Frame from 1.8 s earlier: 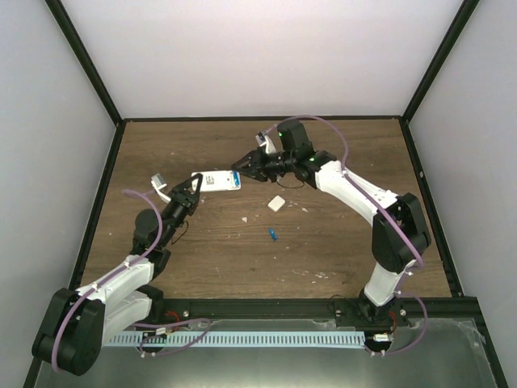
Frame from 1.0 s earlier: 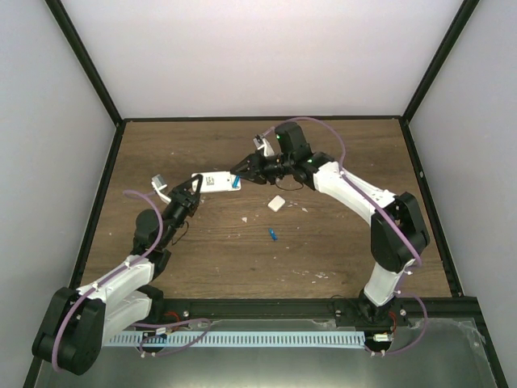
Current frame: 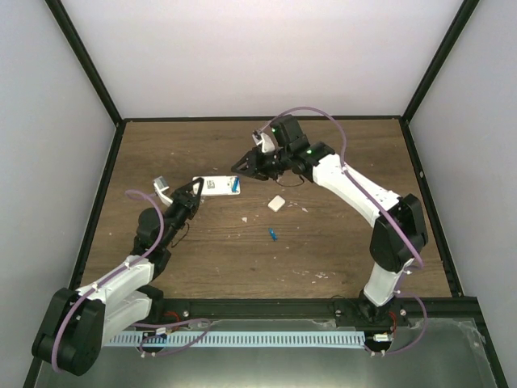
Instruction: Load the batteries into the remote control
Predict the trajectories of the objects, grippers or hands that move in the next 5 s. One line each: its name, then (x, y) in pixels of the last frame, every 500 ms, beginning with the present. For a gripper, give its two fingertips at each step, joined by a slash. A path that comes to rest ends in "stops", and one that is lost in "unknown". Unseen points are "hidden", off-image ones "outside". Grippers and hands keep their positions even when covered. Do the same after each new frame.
blue battery: (235, 184) (235, 186) (235, 187) (235, 187) (237, 185) (255, 184) (282, 209) (293, 219) (292, 218) (291, 215) (273, 178)
robot's right gripper: (234, 170)/(239, 173) (234, 175)/(240, 177) (234, 181)/(241, 183) (234, 181)/(238, 182) (236, 180)/(238, 181) (255, 174)/(257, 175) (291, 209)/(292, 209) (292, 212)/(297, 212) (291, 213)/(295, 212) (291, 213)/(293, 213) (272, 164)/(273, 164)

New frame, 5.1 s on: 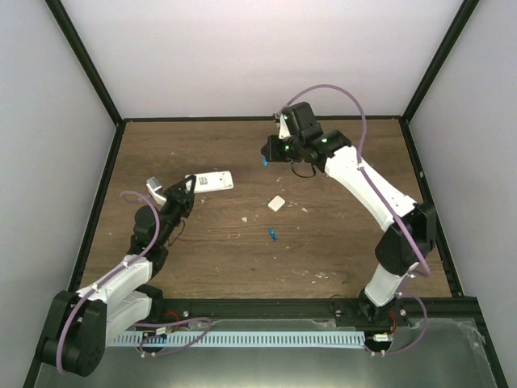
blue battery: (264, 160) (239, 166) (230, 171) stops
robot's right gripper: (265, 151)/(266, 151) (237, 157)/(238, 157) (229, 162)/(229, 162) (226, 164)/(227, 164) (227, 166)/(228, 166) (226, 168)/(229, 167) (225, 165)/(230, 165) (224, 161)/(235, 161) (220, 162)/(231, 165) (224, 163)/(235, 167) (222, 165)/(231, 169)

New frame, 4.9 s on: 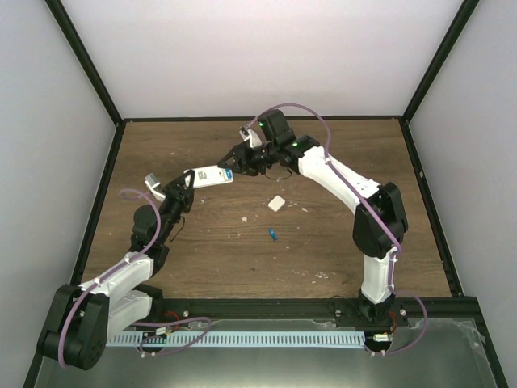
robot's right gripper: (222, 165)/(231, 169) (224, 160)/(231, 165) (225, 161)/(230, 164) (226, 165)/(230, 168) (226, 162)/(230, 165) (229, 161)/(232, 163) (230, 162)/(232, 163) (229, 162)/(231, 163) (230, 156)/(237, 159) (229, 152)/(237, 158) (227, 155)/(234, 161)

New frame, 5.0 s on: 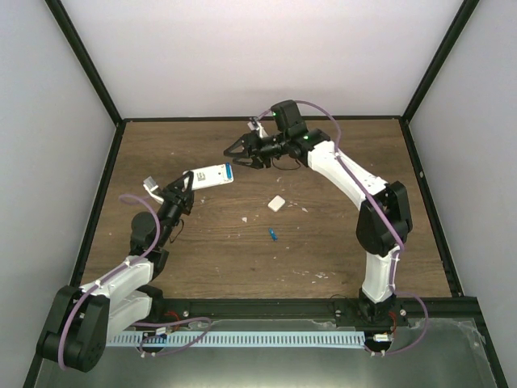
white remote control: (208, 177) (208, 176) (207, 175) (206, 174) (206, 174) (206, 175) (206, 177) (202, 178) (200, 189) (201, 194) (201, 194)
blue battery: (228, 171) (228, 170) (227, 169) (226, 168) (226, 168) (226, 170) (227, 172) (223, 174) (221, 187) (221, 192) (221, 192)
robot's left gripper: (194, 174)/(193, 173) (193, 174)/(192, 172) (192, 173)/(191, 171) (192, 172)/(191, 170) (191, 171)/(190, 170) (191, 172)/(190, 170) (193, 174)/(192, 173) (188, 174)/(187, 173) (187, 186)/(187, 184) stops
robot's right gripper: (226, 155)/(233, 162) (224, 156)/(229, 162) (224, 157)/(227, 161) (223, 158)/(227, 162) (222, 160)/(226, 163) (223, 163)/(225, 165) (225, 168)/(227, 170) (232, 156)/(241, 158) (269, 220)/(281, 219) (269, 233)/(278, 231) (271, 237)/(277, 235)

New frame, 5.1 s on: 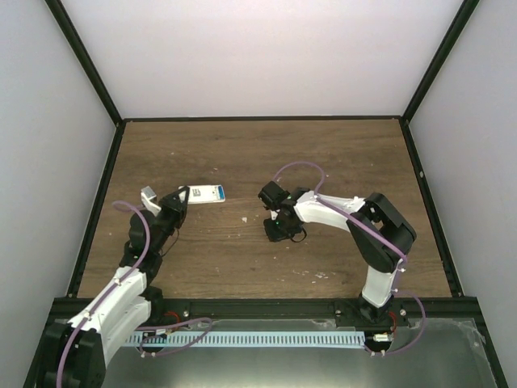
white remote control: (201, 194) (203, 194) (207, 192) (212, 189) (213, 189) stops
blue battery: (221, 192) (222, 192) (226, 190) (232, 188) (232, 188) (234, 189) (234, 190) hidden hidden hidden hidden
blue battery: hidden hidden (241, 192) (230, 190) stops
robot's left gripper: (188, 190)/(189, 188) (189, 190)/(189, 188) (194, 187)/(194, 185) (199, 184)/(199, 182) stops
robot's right gripper: (272, 238)/(278, 237) (275, 237)/(276, 237) (245, 199)/(246, 199) (235, 199)/(236, 199) (235, 195)/(236, 195) (235, 196)/(236, 196) (235, 193)/(237, 193) (235, 199)/(238, 199) (234, 196)/(236, 196) stops

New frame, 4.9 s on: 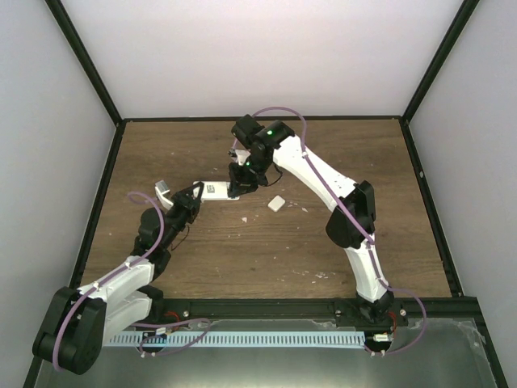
blue battery: (230, 189) (232, 188) (232, 186) (231, 183) (229, 180) stops
robot's right gripper: (232, 194)/(236, 194) (234, 189)/(239, 190) (231, 174)/(238, 174) (245, 163)/(265, 161) (239, 174)/(252, 176) (232, 178)/(244, 181) (226, 183)/(235, 185) stops

